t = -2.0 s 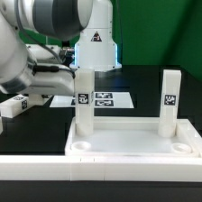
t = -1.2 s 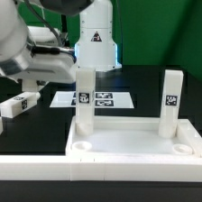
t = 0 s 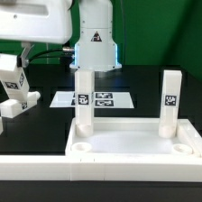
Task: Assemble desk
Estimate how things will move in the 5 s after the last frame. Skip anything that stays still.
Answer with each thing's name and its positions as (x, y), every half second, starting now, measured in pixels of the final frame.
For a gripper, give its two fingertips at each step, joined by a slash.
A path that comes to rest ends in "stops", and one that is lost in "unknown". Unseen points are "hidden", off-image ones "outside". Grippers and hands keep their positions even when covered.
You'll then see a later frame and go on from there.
white desk leg: (14, 79) (9, 83) (19, 85) (45, 87) (72, 87) (109, 89) (147, 90) (175, 93) (186, 99) (190, 103) (191, 107)
gripper: (0, 64)/(18, 65) outside/(9, 65) (4, 62)/(23, 65) (46, 60)/(66, 61) (54, 61)/(75, 63) (135, 60)/(158, 59) (148, 63)/(171, 63) (177, 68)/(198, 68) (179, 70)/(200, 69) (181, 75)/(200, 75) (184, 81)/outside

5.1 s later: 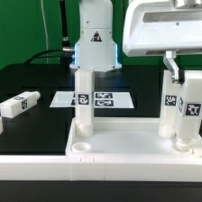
white desk leg: (191, 108) (190, 111) (188, 115) (187, 116) (187, 116) (187, 116) (187, 116) (187, 116) (187, 116) (187, 115) (189, 115)
gripper: (185, 82)/outside (183, 85)/outside (182, 90)/(200, 90) (180, 91)/outside (170, 91)/outside (169, 69)/outside (167, 76)/outside (168, 74)/outside (168, 84)/outside (176, 90)/outside (183, 90)/(200, 90)

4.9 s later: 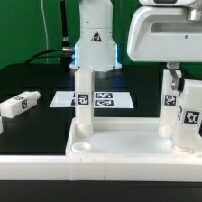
white desk leg: (189, 115) (188, 115) (186, 115) stops
gripper: (183, 90)/(200, 90) (183, 90)/outside (183, 89)/outside (185, 90)/outside (190, 91)/(200, 95) (187, 90)/outside (179, 89)/outside (173, 91)/outside (168, 94)/outside (174, 95)/outside (179, 95)/(199, 95)

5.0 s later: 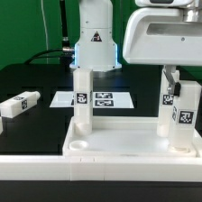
gripper: (179, 95)/(199, 95) (175, 95)/(194, 97) (175, 95)/(191, 98) (176, 95)/(186, 99) (182, 94)/(184, 99) (181, 93)/(192, 102) (175, 94)/outside (170, 92)/outside (168, 94)/outside (177, 95)/(199, 95) (177, 95)/(198, 96)

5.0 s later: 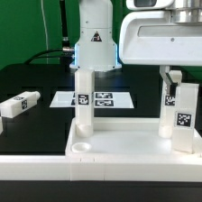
gripper: (177, 95)/(198, 96) (175, 94)/(193, 97) (177, 94)/(191, 98) (182, 93)/(189, 98) (179, 93)/(192, 101) (173, 90)/outside (169, 93)/outside (166, 96)/outside (171, 97)/(199, 98) (175, 97)/(195, 98) (176, 97)/(195, 100)

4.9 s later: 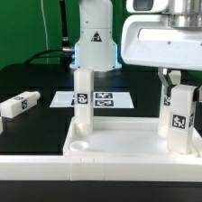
white desk leg: (181, 120) (183, 120) (185, 120) (186, 120) (186, 120) (186, 120) (186, 120) (185, 120) (181, 120) stops
gripper: (175, 97)/(195, 99) (178, 97)/(194, 100) (185, 96)/(193, 101) (185, 96)/(194, 103) (176, 95)/outside (169, 96)/outside (164, 99)/outside (162, 100)/outside (174, 100)/(194, 101) (173, 100)/(192, 102) (175, 99)/(190, 103)

